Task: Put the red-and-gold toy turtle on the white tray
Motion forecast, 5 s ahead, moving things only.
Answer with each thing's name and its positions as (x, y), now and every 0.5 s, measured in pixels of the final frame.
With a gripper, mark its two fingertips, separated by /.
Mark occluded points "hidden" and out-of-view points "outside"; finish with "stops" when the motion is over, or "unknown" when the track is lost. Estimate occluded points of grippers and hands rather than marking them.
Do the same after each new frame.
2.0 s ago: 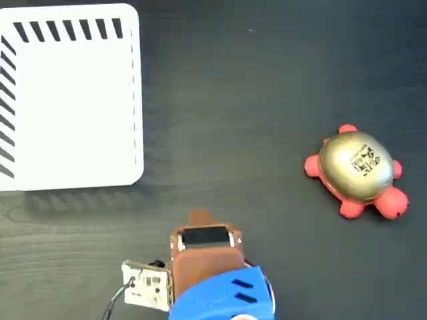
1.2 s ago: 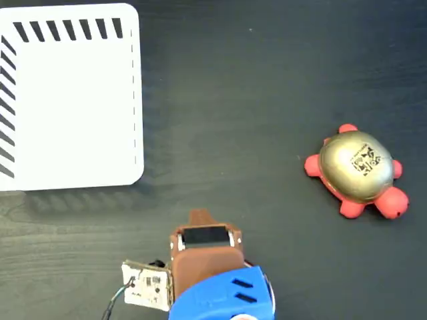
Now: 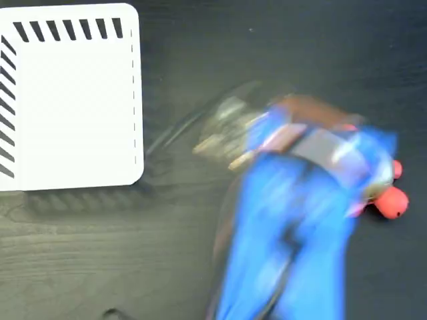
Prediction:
red-and-gold toy turtle: (358, 171) (358, 171) (358, 171) (358, 171) (358, 171) (358, 171) (358, 171) (356, 174) (353, 176) (352, 178) (354, 172)
brown robot gripper: (304, 135)/(308, 123) (353, 158)/(369, 125) (362, 173)/(388, 124) (360, 178)/(391, 122) (360, 181)/(393, 127) (352, 188)/(384, 130) (343, 194)/(375, 133) (341, 196)/(371, 139) (340, 198)/(367, 145) (339, 199)/(364, 151) (341, 194)/(367, 145)

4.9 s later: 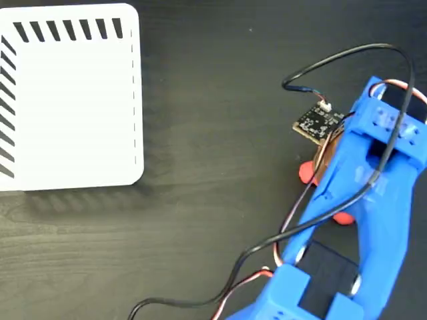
red-and-gold toy turtle: (352, 178) (360, 157) (367, 129) (349, 116) (200, 88) (121, 89) (81, 96) (79, 101) (81, 103) stops
brown robot gripper: (339, 199)/(364, 151) (347, 180)/(373, 127) (355, 154)/(379, 97) (340, 142)/(358, 83) (199, 119)/(192, 57) (126, 119)/(106, 60) (89, 123)/(64, 67) (87, 127)/(62, 73) (89, 133)/(56, 60) (87, 125)/(57, 54) (130, 48)/(117, 14)

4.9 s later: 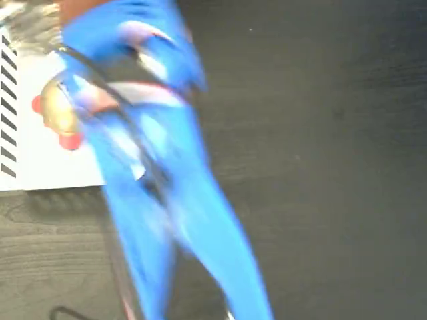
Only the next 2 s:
brown robot gripper: (121, 47)/(107, 8) (180, 67)/(177, 55) (195, 192)/(194, 186) (196, 204)/(196, 198) (198, 215)/(198, 210)

